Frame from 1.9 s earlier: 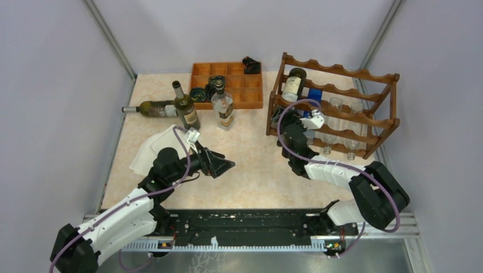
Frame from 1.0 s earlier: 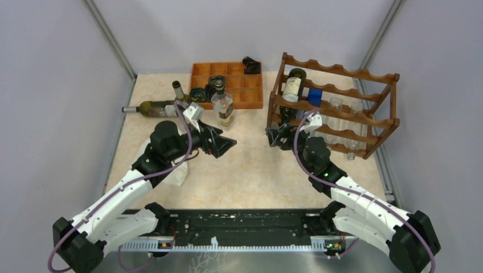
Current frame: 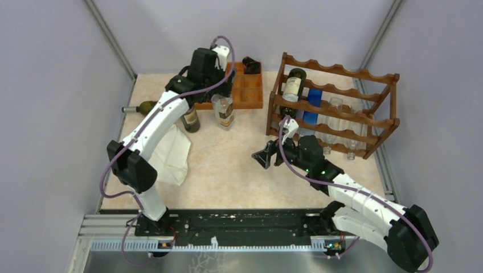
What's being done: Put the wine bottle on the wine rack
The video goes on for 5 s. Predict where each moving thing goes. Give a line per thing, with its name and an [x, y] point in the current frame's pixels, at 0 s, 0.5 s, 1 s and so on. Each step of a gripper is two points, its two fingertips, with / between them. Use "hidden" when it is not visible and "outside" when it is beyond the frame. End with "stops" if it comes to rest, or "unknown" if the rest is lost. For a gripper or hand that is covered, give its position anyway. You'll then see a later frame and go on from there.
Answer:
clear glass bottle with black and gold label: [223, 108] [222, 106] [224, 123] [226, 139] [229, 156] [233, 168] [236, 177] [238, 180] [240, 183] [239, 187] [236, 179]
robot's left gripper: [209, 80]/[229, 87] [221, 89]/[227, 92] [205, 120]/[211, 121] [210, 143]/[215, 143] [213, 143]/[217, 143] [214, 146]/[219, 146] [202, 141]/[215, 147] [225, 154]/[228, 164] [250, 168]/[247, 178] [256, 179]/[250, 188] [242, 175]/[242, 183]
robot's right gripper: [253, 154]/[266, 146] [253, 156]/[266, 148] [243, 170]/[252, 154] [228, 170]/[237, 148] [242, 177]/[247, 157] [248, 179]/[251, 162] [256, 184]/[256, 169] [259, 185]/[256, 169] [260, 183]/[255, 169] [261, 187]/[256, 172] [257, 179]/[256, 154]

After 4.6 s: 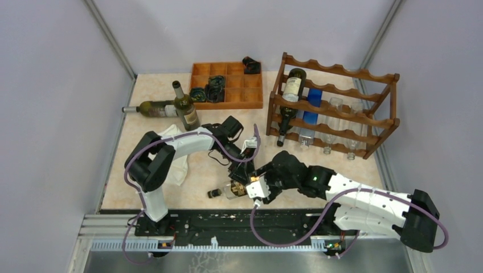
clear glass bottle with black and gold label: [239, 188] [235, 176] [232, 164] [229, 155] [229, 145] [229, 136] [228, 133] [233, 134] [241, 141] [249, 152] [254, 158]
robot's left gripper: [256, 179]/[251, 187] [240, 174]/[242, 181] [229, 154]/[236, 160] [221, 142]/[229, 141] [221, 134]/[228, 131] [224, 132]/[230, 127] [222, 131]/[228, 124] [225, 132]/[231, 123] [224, 135]/[230, 126] [223, 141]/[230, 132] [216, 149]/[227, 142]
robot's right gripper: [261, 186]/[256, 171] [256, 178]/[256, 152] [248, 175]/[258, 150] [239, 176]/[254, 159] [233, 172]/[252, 163] [234, 162]/[245, 157] [236, 161]/[241, 159] [243, 161]/[248, 158] [252, 164]/[258, 162] [258, 170]/[263, 168] [264, 178]/[269, 175]

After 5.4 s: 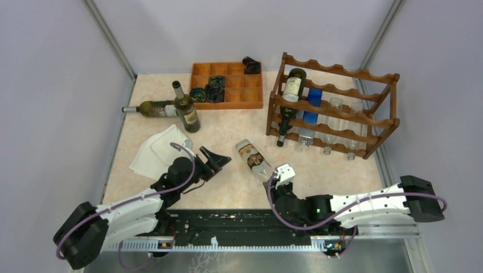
robot's left gripper: [222, 167]/[230, 158] [234, 169]/[240, 156] [245, 168]/[250, 153] [251, 164]/[253, 153] [251, 164]/[254, 153] [250, 164]/[254, 154] [253, 166]/[257, 152] [244, 162]/[250, 150] [234, 171]/[243, 160] [227, 159]/[237, 153] [226, 160]/[238, 157]
robot's right gripper: [265, 181]/[271, 179] [260, 181]/[266, 179] [261, 182]/[266, 179] [259, 184]/[271, 179] [259, 184]/[272, 179] [264, 185]/[270, 182] [267, 181]/[272, 178] [268, 182]/[273, 179] [273, 180]/[279, 176] [271, 175]/[277, 171] [269, 176]/[275, 173]

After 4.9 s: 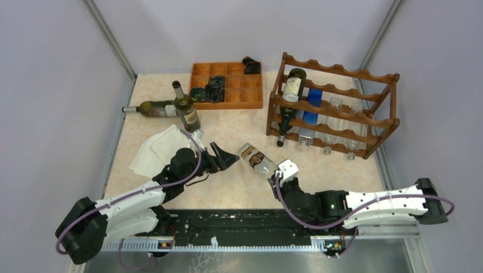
clear glass bottle with black and gold label: [258, 161] [257, 158] [251, 160] [249, 160] [244, 167] [243, 179] [240, 182] [243, 167] [248, 165] [254, 163] [263, 165]
robot's left gripper: [227, 160]/[238, 157] [230, 166]/[238, 158] [238, 169]/[240, 154] [253, 169]/[252, 153] [248, 173]/[249, 163] [243, 181]/[247, 179] [241, 177]/[243, 182] [245, 164]/[246, 169] [251, 162]/[256, 170] [251, 158]/[257, 168] [241, 165]/[248, 180]
robot's right gripper: [270, 177]/[275, 173] [268, 175]/[274, 171] [261, 177]/[267, 174] [258, 178]/[264, 175] [250, 187]/[270, 173] [257, 166]/[279, 158] [247, 157]/[266, 151] [252, 155]/[268, 158] [251, 148]/[266, 156] [258, 147]/[267, 154] [271, 148]/[281, 154]

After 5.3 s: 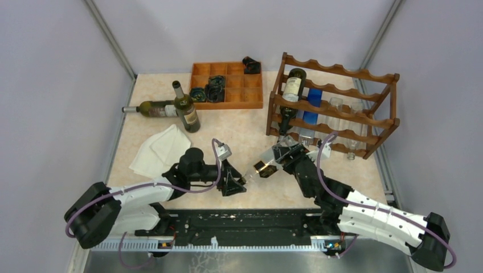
clear glass bottle with black and gold label: [267, 163] [268, 163] [269, 163] [268, 159] [270, 158] [273, 159] [279, 155] [290, 150] [298, 145] [303, 142] [305, 140]
robot's left gripper: [242, 176]/[246, 189] [250, 180]/[252, 187] [254, 184]/[254, 187] [252, 180]/[252, 182] [248, 176]/[248, 176] [248, 176]/[247, 176] [254, 178]/[253, 177] [266, 175]/[266, 173] [277, 165]/[278, 164] [285, 160]/[286, 159] [286, 158]/[288, 157]
robot's right gripper: [275, 146]/[285, 153] [275, 146]/[285, 153] [277, 145]/[286, 153] [276, 140]/[289, 150] [283, 135]/[298, 142] [287, 129]/[305, 132] [288, 127]/[307, 131] [306, 114]/[324, 120] [308, 110]/[328, 116] [313, 109]/[332, 115] [318, 109]/[337, 115]

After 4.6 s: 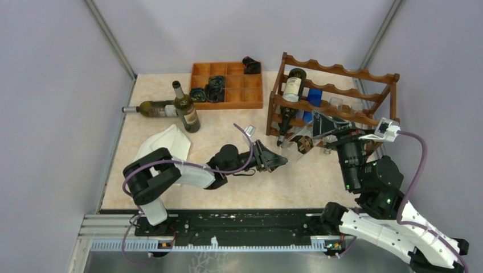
clear glass bottle with black and gold label: [304, 141] [306, 140] [303, 138] [299, 131] [302, 127] [306, 123] [312, 119] [313, 113] [313, 107] [317, 103] [318, 99]
robot's left gripper: [285, 160]/[287, 158] [286, 158]/[288, 157] [284, 158]/[285, 157] [279, 155]/[280, 153] [285, 150]/[287, 148] [295, 143]/[297, 140] [301, 142]/[304, 140] [305, 138]/[308, 136] [309, 131]/[312, 129] [314, 128]/[318, 126] [316, 124]/[320, 122]
robot's right gripper: [315, 109]/[334, 115] [319, 109]/[337, 115] [321, 109]/[339, 116] [321, 110]/[339, 116] [320, 110]/[339, 117] [324, 110]/[342, 117] [339, 106]/[360, 112] [333, 104]/[362, 106] [336, 104]/[367, 105] [339, 103]/[371, 103] [342, 103]/[374, 102]

